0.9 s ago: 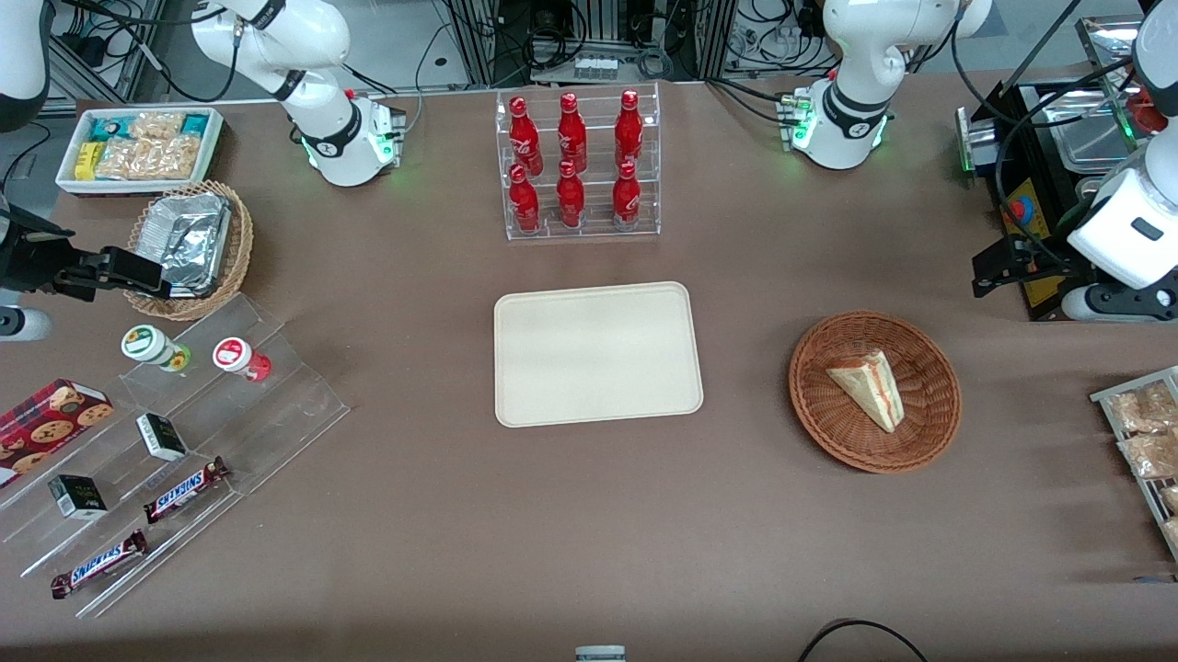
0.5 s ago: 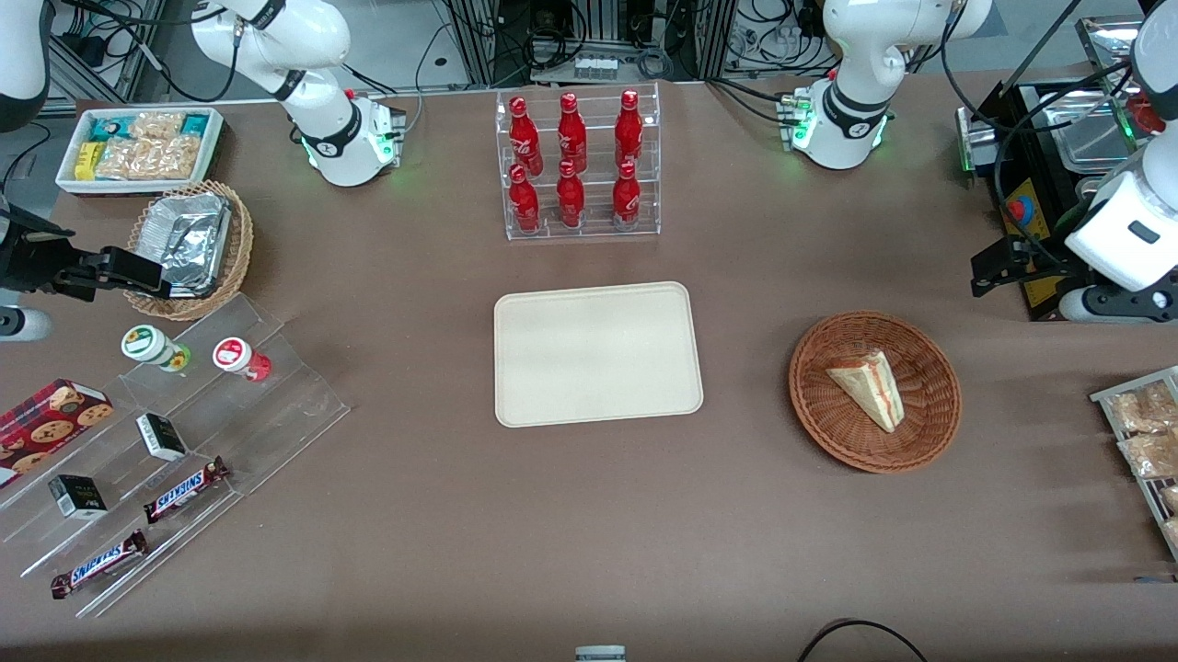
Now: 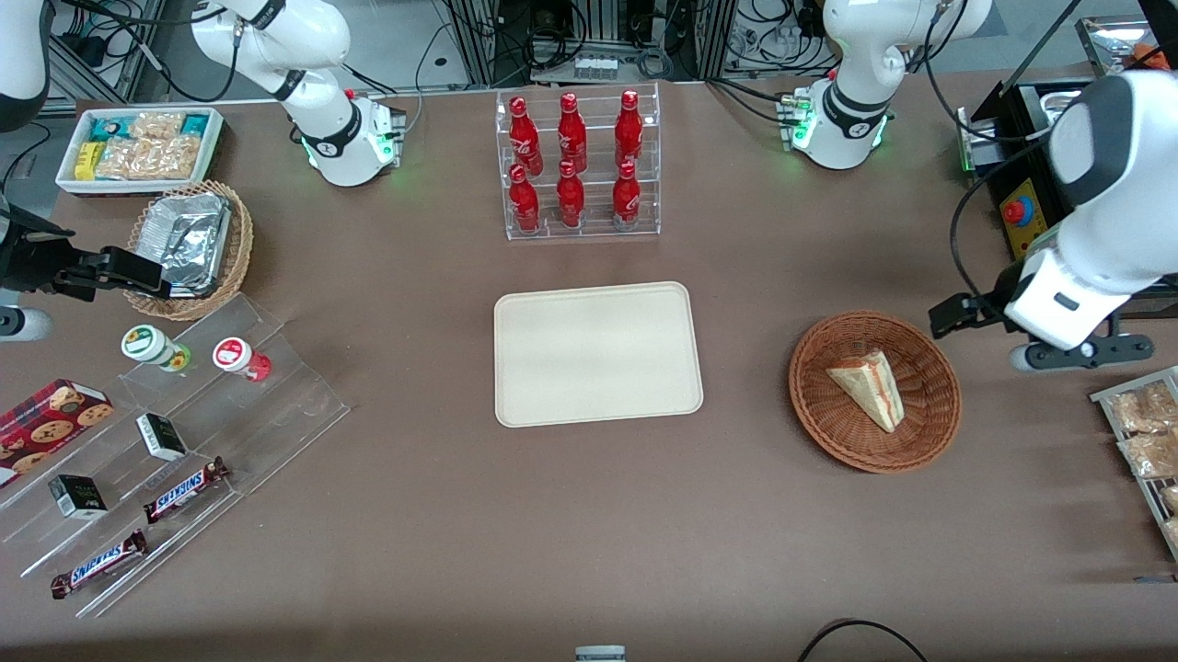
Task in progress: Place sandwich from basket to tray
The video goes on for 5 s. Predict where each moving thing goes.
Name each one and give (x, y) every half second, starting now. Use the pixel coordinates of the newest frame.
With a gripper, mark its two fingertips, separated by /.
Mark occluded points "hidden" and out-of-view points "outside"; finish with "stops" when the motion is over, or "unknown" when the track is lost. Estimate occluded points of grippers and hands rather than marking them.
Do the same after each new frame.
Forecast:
triangular sandwich: (871, 388) (871, 388) (871, 388) (871, 388) (871, 389) (875, 396) (868, 391) (757, 386) (689, 379) (649, 371) (609, 362)
gripper: (938, 332)/(1004, 325) (897, 362)/(948, 341) (867, 379)/(910, 355) (855, 383)/(895, 359) (854, 383)/(885, 364) (867, 381)/(875, 376) (876, 371)/(883, 368) (751, 354)/(760, 352) (646, 356)/(654, 355) (592, 345)/(600, 345) (592, 343)/(600, 343)

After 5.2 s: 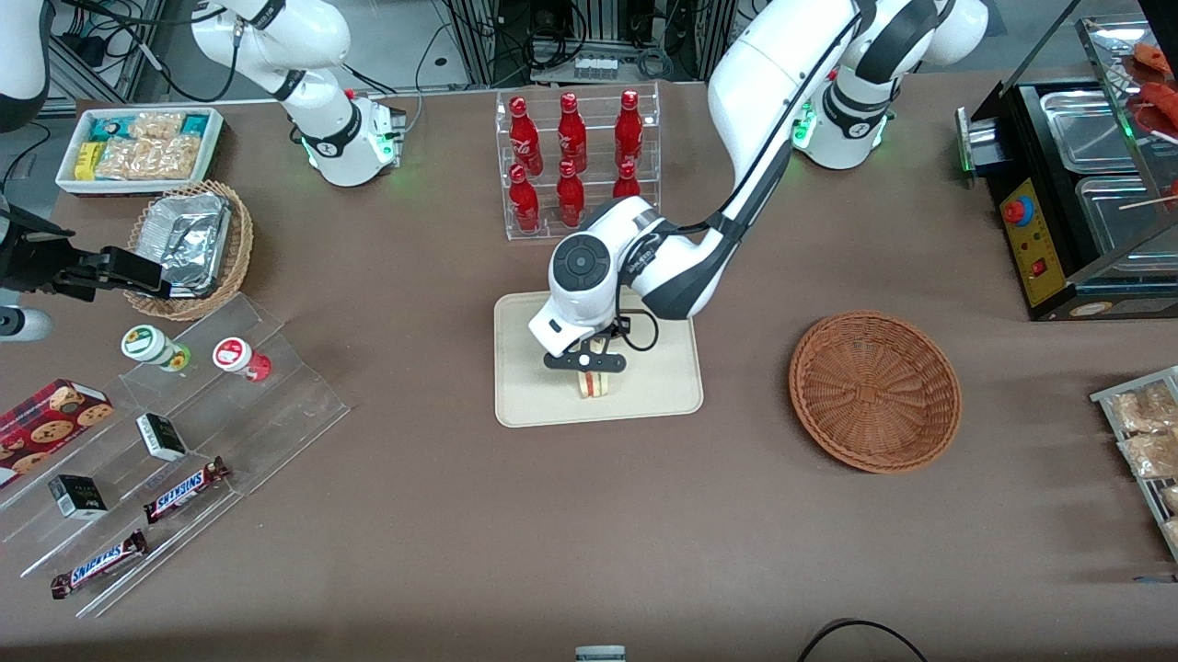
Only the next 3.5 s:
gripper: (587, 338)/(596, 339) (569, 338)/(612, 339) (602, 348)/(658, 344) (702, 358)/(762, 341) (824, 307)/(891, 299) (893, 257)/(964, 258) (928, 257)/(1001, 257) (959, 276)/(1033, 274)

